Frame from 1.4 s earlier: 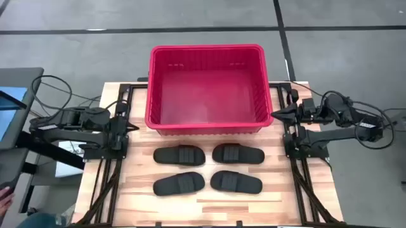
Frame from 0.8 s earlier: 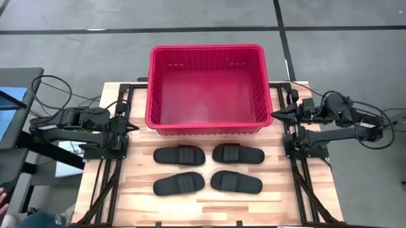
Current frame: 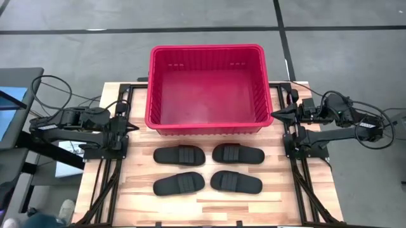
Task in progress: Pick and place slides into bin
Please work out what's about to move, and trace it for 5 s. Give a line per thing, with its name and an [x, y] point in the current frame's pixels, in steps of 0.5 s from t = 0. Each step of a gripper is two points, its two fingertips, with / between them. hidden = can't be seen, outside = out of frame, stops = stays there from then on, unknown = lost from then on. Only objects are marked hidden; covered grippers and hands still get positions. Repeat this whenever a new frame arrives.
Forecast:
robot's left gripper: [139, 129]/[139, 129] [139, 129]/[139, 129] [139, 129]/[139, 129] [139, 129]/[139, 129] [139, 129]/[139, 129] [139, 129]/[139, 129] [139, 129]/[139, 129] [139, 129]/[139, 129] [139, 130]/[139, 130] [140, 129]/[140, 129] [142, 138]/[142, 138]

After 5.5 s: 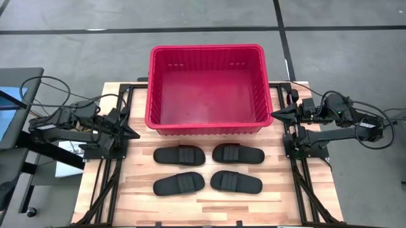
robot's left gripper: [141, 138]/[141, 138] [145, 139]/[145, 139] [139, 158]/[139, 158] [140, 162]/[140, 162] [132, 185]/[132, 185] [139, 179]/[139, 179] [150, 181]/[149, 182] [151, 186]/[145, 187] [158, 190]/[152, 191] [158, 188]/[151, 188] [161, 187]/[157, 187]

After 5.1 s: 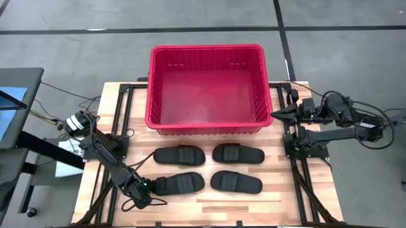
black slide sandal: [179, 184] [174, 183] [170, 182] [172, 165] [183, 106] [178, 64] [182, 75] [184, 84] [178, 83] [178, 87] [178, 89]
robot's left gripper: [159, 187]/[158, 187] [155, 187]/[154, 187] [143, 186]/[143, 186] [150, 171]/[149, 171] [166, 124]/[165, 125] [173, 83]/[173, 83] [187, 88]/[187, 88] [177, 94]/[177, 95] [173, 94]/[173, 94] [173, 99]/[173, 99] [174, 104]/[174, 104]

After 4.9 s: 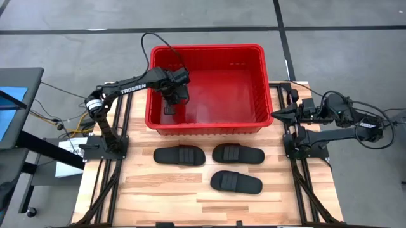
robot's left gripper: [174, 103]/[174, 103] [176, 104]/[176, 105] [174, 101]/[174, 101] [173, 99]/[173, 100] [174, 99]/[174, 101] [172, 102]/[172, 104] [174, 100]/[173, 104] [174, 99]/[174, 106] [170, 97]/[169, 104] [171, 82]/[172, 89] [180, 65]/[184, 71]

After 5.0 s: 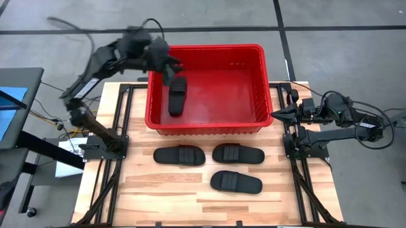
robot's left gripper: [180, 65]/[184, 71] [192, 98]/[194, 107] [196, 113]/[196, 123] [196, 112]/[196, 123] [190, 109]/[190, 119] [178, 111]/[176, 122] [178, 116]/[176, 127] stops
robot's right gripper: [271, 115]/[271, 115] [271, 115]/[271, 115] [271, 114]/[271, 114] [263, 134]/[263, 134] [260, 160]/[260, 159] [241, 184]/[242, 179] [239, 186]/[239, 179] [242, 179]/[242, 173] [237, 175]/[237, 169] [231, 180]/[231, 176] [236, 179]/[236, 175]

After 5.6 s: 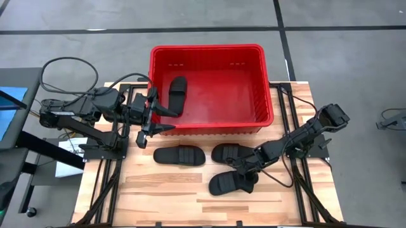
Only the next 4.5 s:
robot's right gripper: [241, 186]/[242, 182] [238, 191]/[239, 185] [231, 185]/[233, 178] [232, 184]/[234, 177] [231, 183]/[233, 176] [230, 182]/[233, 175] [230, 183]/[233, 177] stops

